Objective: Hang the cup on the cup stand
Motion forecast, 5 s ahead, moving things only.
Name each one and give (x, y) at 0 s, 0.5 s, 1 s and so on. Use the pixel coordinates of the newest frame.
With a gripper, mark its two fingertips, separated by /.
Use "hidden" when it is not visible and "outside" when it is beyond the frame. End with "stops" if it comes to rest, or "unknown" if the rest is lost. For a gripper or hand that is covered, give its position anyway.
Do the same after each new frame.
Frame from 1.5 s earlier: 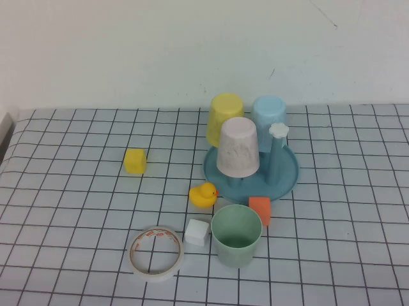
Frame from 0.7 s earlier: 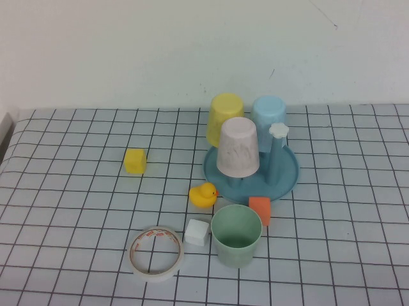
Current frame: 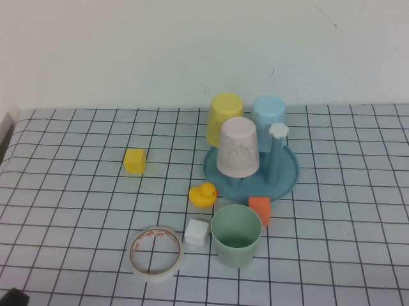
green plastic cup: (236, 235) (236, 235) (236, 235) (236, 235) (236, 235) (236, 235) (235, 231) (223, 215) (198, 188) (192, 145) (194, 108)
robot's left gripper: (22, 294)/(22, 294) (19, 283)/(19, 283) (17, 215)/(17, 215) (99, 188)/(99, 189) (194, 193)/(195, 195) (208, 203)/(234, 222) (222, 224)/(225, 227) (216, 179)/(217, 179) (174, 164)/(175, 165) (184, 106)/(185, 107) (173, 68)/(174, 69)
robot's right gripper: outside outside outside outside outside outside outside outside outside outside (397, 270)/(397, 270)

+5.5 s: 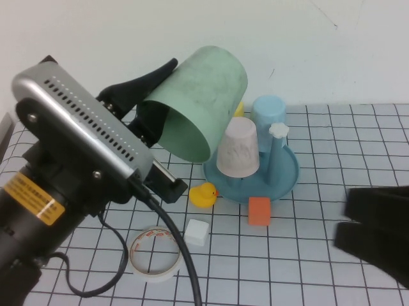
green plastic cup: (197, 103) (181, 105) (166, 102) (164, 102) (170, 103) (180, 103) (183, 103) (180, 102) (243, 55) (267, 62) (282, 73)
robot's left gripper: (176, 65)/(177, 66) (164, 73)/(165, 74) (141, 72)/(142, 73) (144, 72)/(145, 72) (151, 76)/(153, 77) (168, 73)/(169, 73) (169, 72)/(172, 74) (159, 76)/(189, 93) (131, 104)/(154, 120) (74, 236)/(74, 236) outside
robot's right gripper: (336, 201)/(330, 231) (229, 141)/(242, 176) (209, 94)/(223, 135) (191, 78)/(206, 116) (181, 49)/(197, 89) (168, 56)/(184, 95) (167, 56)/(184, 94) (164, 52)/(185, 82) (226, 15)/(248, 28) (247, 38)/(275, 21) (253, 64)/(281, 48)

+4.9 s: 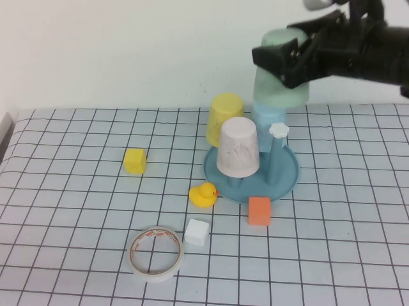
green plastic cup: (282, 68) (282, 92) (282, 100) (282, 107) (284, 108) (282, 108) (277, 109) (274, 119) (275, 135) (275, 151) (275, 151)
robot's right gripper: (254, 54)/(283, 36) (257, 78)/(285, 64) (259, 86)/(287, 74) (259, 94)/(287, 82) (258, 94)/(286, 82) (266, 89)/(295, 83) (257, 88)/(286, 84) (254, 98)/(282, 94) (252, 99)/(284, 94) (250, 66)/(252, 66) (300, 50)/(300, 50)

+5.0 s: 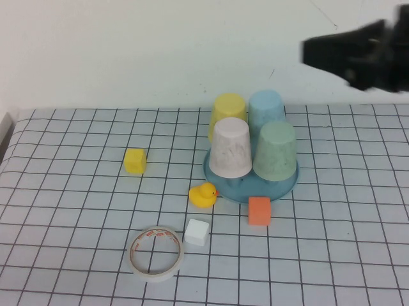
robot's right gripper: (300, 50)/(300, 50) outside outside outside outside outside outside outside stops

